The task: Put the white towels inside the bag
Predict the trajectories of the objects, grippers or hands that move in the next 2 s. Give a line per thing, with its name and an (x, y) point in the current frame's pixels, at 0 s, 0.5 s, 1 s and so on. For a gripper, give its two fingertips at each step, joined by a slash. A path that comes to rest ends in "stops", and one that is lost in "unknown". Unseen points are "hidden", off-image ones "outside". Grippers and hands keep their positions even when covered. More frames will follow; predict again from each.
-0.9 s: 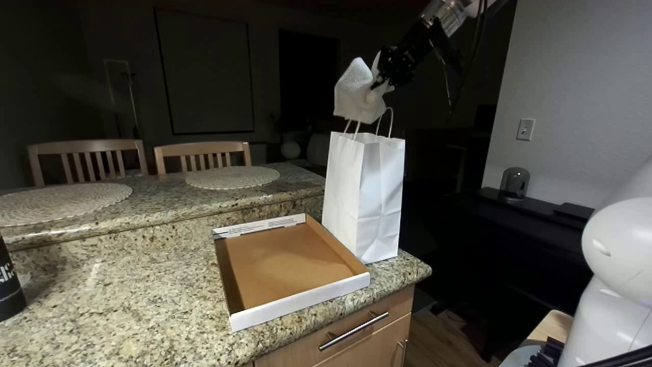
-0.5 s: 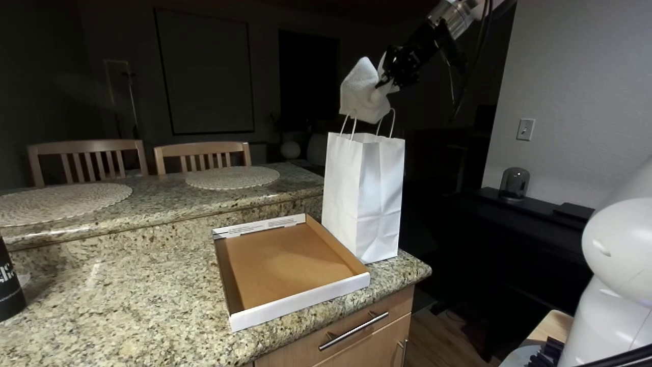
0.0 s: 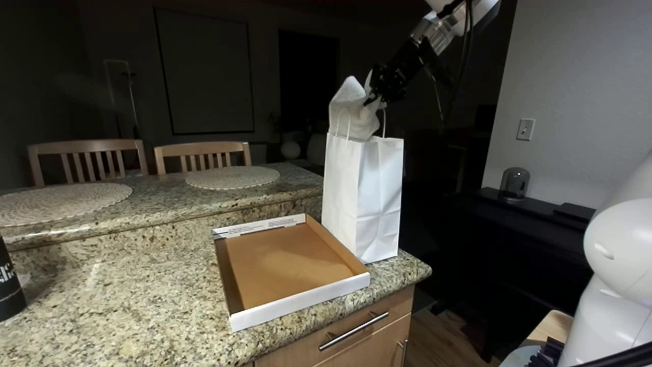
white towel: (354, 110) (353, 117) (351, 143) hidden hidden
gripper: (368, 111)/(366, 109) (368, 117)/(364, 114) (374, 113)/(361, 101) (364, 103)/(341, 88) (341, 99)/(300, 93)

